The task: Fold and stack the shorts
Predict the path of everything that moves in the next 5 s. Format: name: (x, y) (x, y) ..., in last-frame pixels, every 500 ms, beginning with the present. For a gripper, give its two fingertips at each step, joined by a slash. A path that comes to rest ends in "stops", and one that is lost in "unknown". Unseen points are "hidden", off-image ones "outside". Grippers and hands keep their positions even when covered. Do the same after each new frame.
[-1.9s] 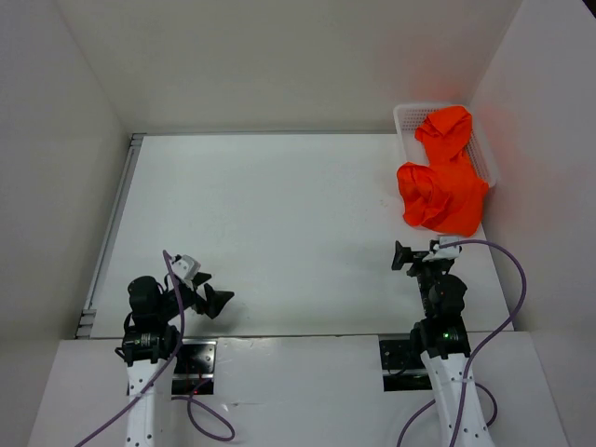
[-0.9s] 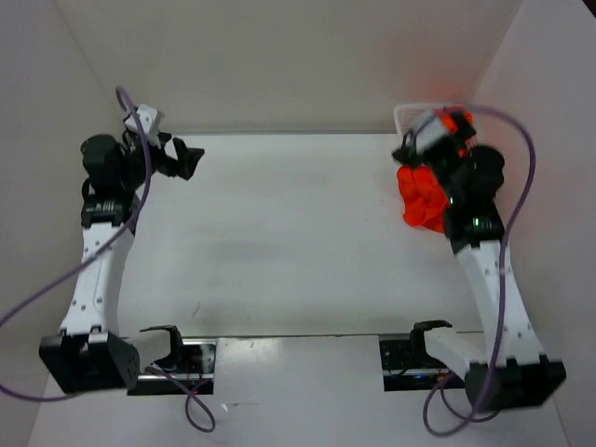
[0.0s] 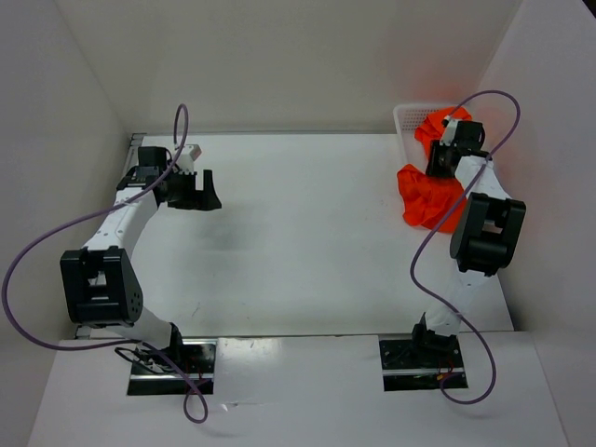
orange shorts: (443, 177) (443, 177) (443, 177) (439, 155) (431, 116) (334, 186) (310, 228) (308, 233) (297, 200) (289, 167) (287, 160)
robot's left gripper: (197, 203)/(221, 205) (196, 202)/(220, 204) (197, 202)/(221, 205) (196, 198)/(221, 201) (194, 173)/(219, 178) (184, 156)/(210, 160) (197, 185)/(222, 190) (241, 234)/(262, 242) (230, 226)/(254, 236) (222, 223)/(247, 233) (272, 185)/(293, 196)
robot's right gripper: (426, 172)/(438, 173) (434, 171)/(461, 172) (428, 201)/(453, 208) (446, 190)/(446, 190) (473, 19)/(473, 19) (343, 10)/outside (311, 197)/(332, 176) (341, 260)/(356, 236) (339, 222)/(339, 222) (310, 165)/(328, 150) (315, 198)/(333, 189)

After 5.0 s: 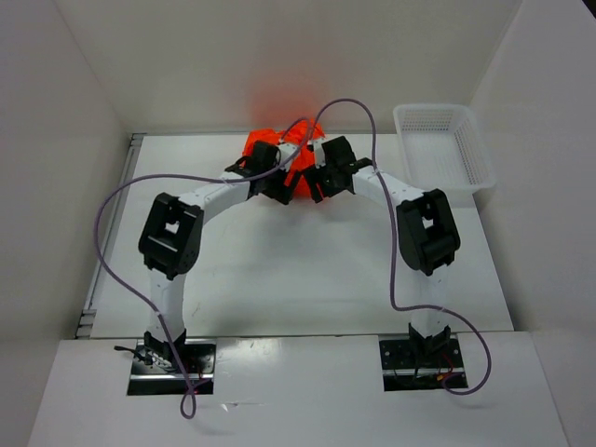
robot's left gripper: (270, 185)/(291, 196) (272, 195)/(287, 202) (274, 195)/(274, 195) (255, 186)/(272, 193) (288, 190)/(304, 201) (277, 191)/(292, 200) (269, 196)/(285, 204) (261, 205)/(268, 209) (239, 203)/(256, 210) (243, 208)/(258, 214) (255, 202)/(255, 202)
robot's right gripper: (313, 197)/(331, 188) (315, 196)/(332, 189) (307, 195)/(324, 188) (316, 189)/(317, 189) (327, 200)/(328, 199) (339, 199)/(340, 199) (340, 198)/(341, 197) (341, 203)/(342, 202) (342, 203)/(343, 203) (343, 205)/(344, 205) (345, 197)/(347, 196)

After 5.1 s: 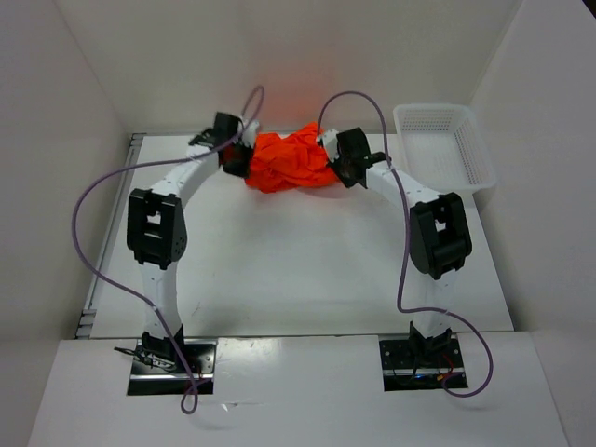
orange shorts: (292, 162) (272, 170) (283, 153) (274, 128) (271, 161) (269, 196) (267, 231) (267, 236) (268, 235) (270, 230) (275, 228)
robot's left gripper: (249, 177)/(249, 177) (177, 172)/(177, 172) (167, 137)/(167, 137) (102, 80)/(102, 80) (130, 84)/(130, 84) (196, 174)/(203, 174) (189, 199)/(213, 201) (196, 259)/(213, 263) (207, 270)/(207, 270) (203, 222)/(203, 222) (190, 198)/(205, 199)
robot's right gripper: (347, 178)/(348, 177) (372, 161)/(373, 160) (363, 116)/(365, 115) (388, 83)/(390, 81) (361, 116)/(363, 114) (334, 172)/(346, 164) (338, 184)/(357, 172) (333, 227)/(347, 216) (337, 232)/(340, 230) (357, 253)/(357, 253) (361, 258)/(361, 258)

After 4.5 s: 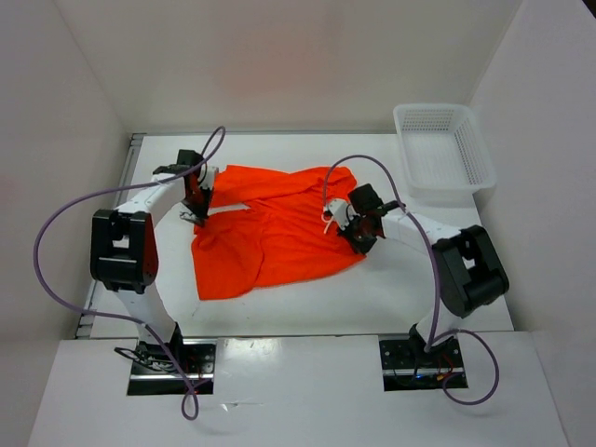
orange shorts: (270, 230) (275, 228) (280, 226) (281, 226) (281, 237) (281, 242) (281, 242) (281, 243) (275, 254) (271, 261) (271, 259)
robot's left gripper: (203, 226)/(203, 226) (191, 199)/(205, 201) (191, 272)/(211, 278) (207, 278)/(207, 278) (196, 277)/(196, 277) (196, 236)/(212, 238) (234, 176)/(250, 178) (243, 182)/(250, 183) (224, 210)/(232, 211) (222, 201)/(236, 202) (227, 204)/(230, 205)
robot's right gripper: (355, 251)/(355, 251) (361, 259)/(361, 259) (361, 255)/(361, 255) (362, 255)/(362, 255) (370, 268)/(370, 268) (350, 231)/(364, 211) (357, 192)/(374, 189) (360, 197)/(375, 195) (347, 216)/(347, 216) (343, 222)/(343, 222) (343, 221)/(343, 221)

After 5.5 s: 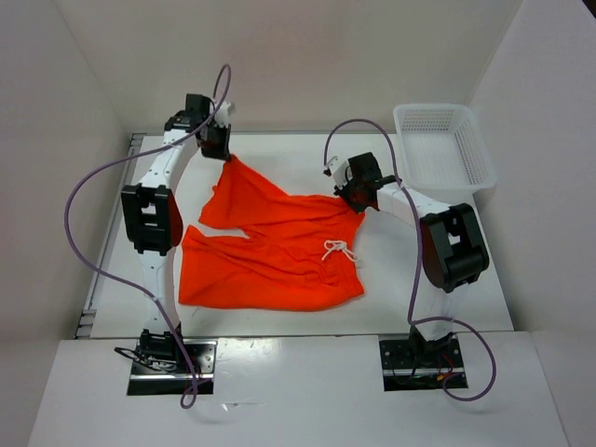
orange shorts: (268, 247) (271, 232) (272, 231) (270, 240) (268, 255) (267, 256) (267, 258) (268, 256) (268, 254) (270, 242) (272, 231)
robot's left gripper: (230, 159)/(230, 159) (219, 139)/(219, 139) (202, 159)/(202, 159) (185, 203)/(185, 203) (188, 276)/(188, 276) (179, 254)/(179, 254) (173, 289)/(182, 291) (179, 240)/(192, 242) (195, 238)/(197, 238) (199, 202)/(199, 202) (189, 181)/(205, 182)
robot's right gripper: (353, 205)/(353, 204) (360, 174)/(360, 173) (358, 176)/(358, 176) (358, 189)/(358, 188) (363, 262)/(363, 262) (362, 258)/(362, 258) (365, 268)/(364, 250) (351, 241)/(353, 215) (335, 245)/(337, 238) (339, 214)/(341, 211) (329, 198)/(340, 187)

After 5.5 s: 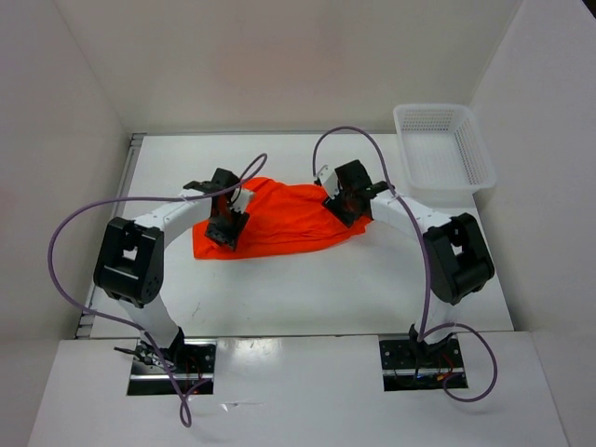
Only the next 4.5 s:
robot's left gripper: (222, 244)/(234, 249) (217, 241)/(228, 246) (218, 225)/(218, 225) (203, 250)/(203, 250) (205, 266)/(205, 266) (194, 227)/(207, 231) (201, 215)/(213, 215) (199, 206)/(212, 206) (200, 212)/(212, 212) (202, 211)/(202, 211)
robot's right gripper: (344, 219)/(355, 206) (349, 230)/(359, 216) (350, 232)/(359, 218) (351, 231)/(359, 217) (343, 211)/(359, 197) (363, 224)/(384, 225) (354, 229)/(374, 229) (355, 227)/(372, 225) (350, 230)/(369, 228) (348, 234)/(349, 234)

